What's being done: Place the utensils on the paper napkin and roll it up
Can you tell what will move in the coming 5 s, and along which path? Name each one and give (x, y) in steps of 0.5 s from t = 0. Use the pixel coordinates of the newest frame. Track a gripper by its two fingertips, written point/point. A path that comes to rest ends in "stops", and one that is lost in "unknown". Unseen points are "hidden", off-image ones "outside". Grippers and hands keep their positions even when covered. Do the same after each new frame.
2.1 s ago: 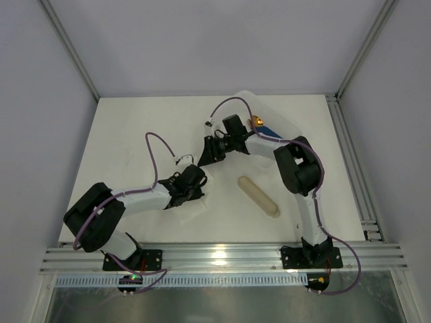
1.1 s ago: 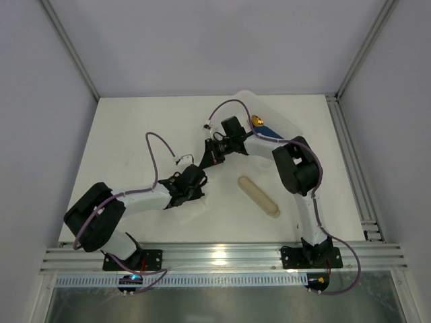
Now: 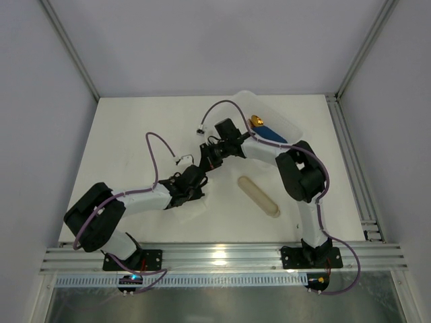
robot's right gripper: (198, 174)/(198, 174) (196, 175)/(197, 175) (200, 171)/(208, 168) (210, 185)/(219, 180) (212, 185)/(218, 180) (211, 185)/(215, 181) (210, 186)/(214, 182) stops

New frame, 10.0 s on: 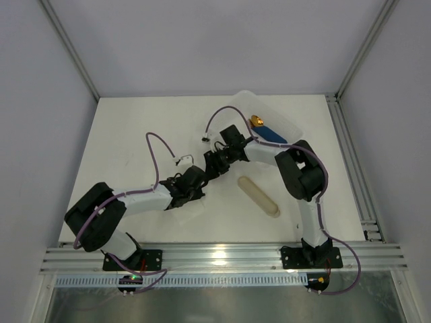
robot's left gripper: (199, 191)/(199, 191) (199, 191)/(199, 191) (198, 192)/(198, 192) (198, 192)/(198, 192) (198, 192)/(198, 192) (198, 192)/(198, 192) (197, 193)/(197, 193) (195, 195)/(195, 195) (194, 196)/(194, 196) (188, 183)/(189, 183) (183, 182)/(183, 182)
robot's right gripper: (205, 181)/(209, 178) (200, 177)/(204, 174) (197, 174)/(199, 173) (199, 176)/(199, 175) (196, 177)/(196, 177) (195, 184)/(195, 184) (196, 188)/(196, 188) (196, 193)/(196, 193) (195, 195)/(195, 195) (194, 198)/(194, 198) (194, 198)/(194, 198)

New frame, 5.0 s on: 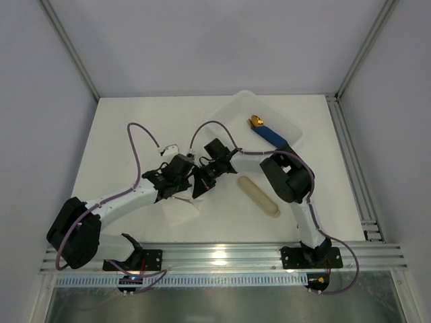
robot's left gripper: (184, 183)/(184, 183) (188, 190)/(188, 190) (186, 196)/(186, 196) (186, 197)/(186, 197) (185, 197)/(185, 197) (185, 198)/(185, 198) (183, 199)/(183, 199) (185, 202)/(185, 202) stops
robot's right gripper: (194, 198)/(194, 198) (194, 198)/(194, 198) (193, 199)/(195, 198) (195, 198)/(198, 196) (191, 190)/(195, 188) (189, 201)/(190, 201) (191, 206)/(191, 206) (191, 206)/(191, 206) (192, 190)/(192, 190) (198, 185)/(198, 185) (200, 192)/(200, 192)

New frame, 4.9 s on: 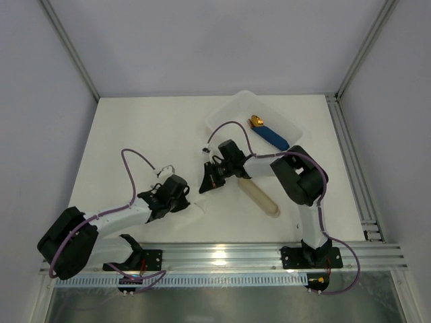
robot's right gripper: (200, 192)/(200, 192) (200, 193)/(200, 193) (189, 179)/(189, 179) (180, 194)/(180, 194) (176, 191)/(176, 191) (168, 191)/(168, 191) (169, 193)/(169, 193) (187, 164)/(189, 163) (204, 209)/(204, 209) (191, 200)/(191, 200) (190, 203)/(190, 203)

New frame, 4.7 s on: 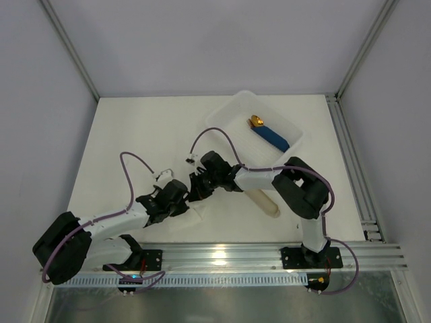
white paper napkin: (182, 204) (181, 204) (180, 204) (179, 205) (179, 205) (179, 205) (181, 201) (183, 198) (184, 198) (185, 196) (187, 195)
robot's left gripper: (186, 205)/(186, 205) (185, 205)/(185, 205) (172, 209)/(178, 205) (161, 230)/(167, 225) (166, 229)/(172, 223) (172, 225)/(173, 225) (176, 210)/(176, 210) (180, 199)/(180, 199) (181, 197)/(181, 197) (183, 197)/(183, 197) (184, 195)/(184, 195)
robot's right gripper: (189, 200)/(189, 200) (189, 203)/(189, 203) (188, 202)/(188, 202) (188, 202)/(188, 202) (188, 202)/(188, 202) (188, 203)/(188, 203) (187, 203)/(187, 203) (186, 204)/(186, 204) (191, 203)/(191, 203) (198, 197)/(198, 197) (201, 184)/(201, 184)

